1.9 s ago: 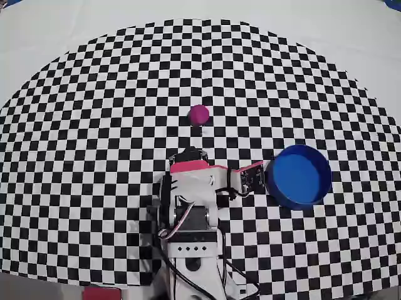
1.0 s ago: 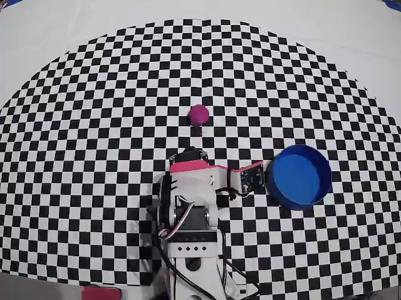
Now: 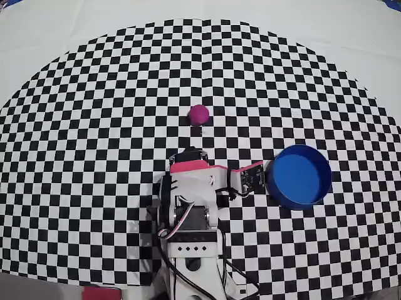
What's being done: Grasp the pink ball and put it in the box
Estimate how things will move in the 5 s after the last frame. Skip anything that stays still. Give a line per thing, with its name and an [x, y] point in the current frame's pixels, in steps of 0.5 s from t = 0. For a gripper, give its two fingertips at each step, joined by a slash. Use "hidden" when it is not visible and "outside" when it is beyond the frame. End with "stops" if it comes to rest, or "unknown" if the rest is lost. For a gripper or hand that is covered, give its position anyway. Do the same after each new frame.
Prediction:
gripper: [197, 134]/[197, 134] [197, 134]/[197, 134] [197, 134]/[197, 134] [197, 134]/[197, 134] [197, 134]/[197, 134] [197, 134]/[197, 134] [197, 134]/[197, 134] [197, 134]/[197, 134] [197, 134]/[197, 134] [196, 117]/[194, 111] [199, 98]/[177, 88]

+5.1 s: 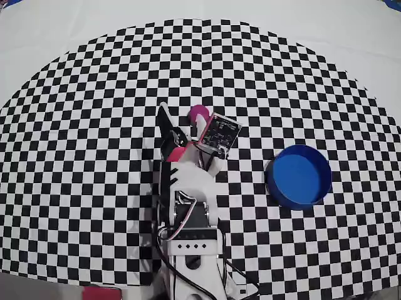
gripper: [198, 95]/[173, 88] [200, 82]/[172, 85] [202, 80]/[175, 82] [210, 82]/[182, 83] [211, 83]/[183, 84] [212, 89]/[185, 90] [212, 95]/[187, 96] [217, 101]/[192, 101] [217, 105]/[192, 104] [217, 100]/[191, 99] [220, 98]/[195, 98]

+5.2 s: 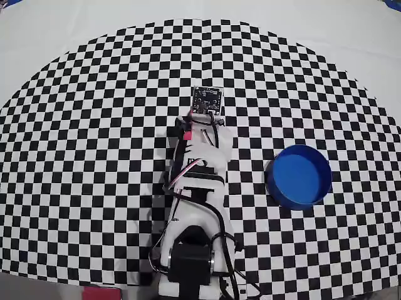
gripper: [220, 97]/[195, 97] [221, 94]/[196, 94] [221, 92]/[197, 91] [221, 91]/[197, 90] [221, 90]/[198, 89] [222, 88]/[199, 88] [221, 89]/[198, 89] [221, 88]/[198, 88] [221, 91]/[199, 91] [220, 88]/[197, 88] [220, 89]/[210, 89]

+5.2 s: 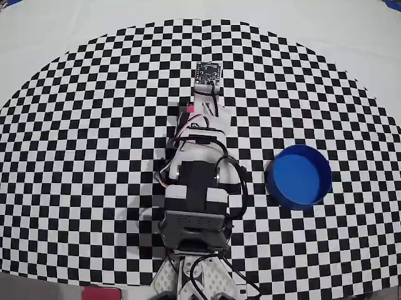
gripper: [220, 85]/[210, 85] [221, 79]/[210, 79] [237, 75]/[226, 74] [265, 75]/[254, 73] [290, 88]/[279, 84] [311, 103]/[301, 97] [326, 118]/[316, 111] [337, 132]/[328, 125] [338, 143]/[329, 135] [341, 151]/[333, 143] [338, 157]/[330, 149]

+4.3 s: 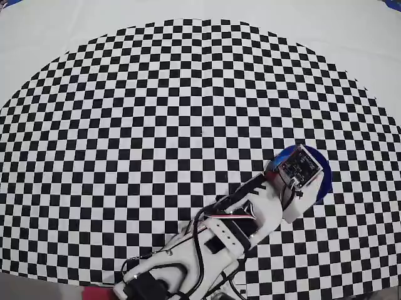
gripper: [340, 148]/[332, 140] [338, 156]/[330, 148] [339, 155]/[331, 148] [343, 152]/[335, 145] [346, 150]/[338, 142] [347, 149]/[339, 142] [346, 150]/[339, 143] [346, 149]/[331, 135] [342, 126]/[319, 106] [282, 56]/[281, 55] [221, 85]/[221, 85]

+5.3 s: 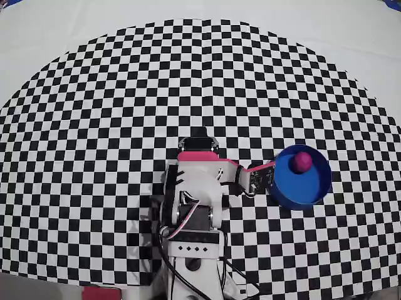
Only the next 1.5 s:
gripper: [208, 108]/[208, 108] [202, 133]/[202, 133] [202, 138]/[202, 138] [202, 138]/[202, 138]

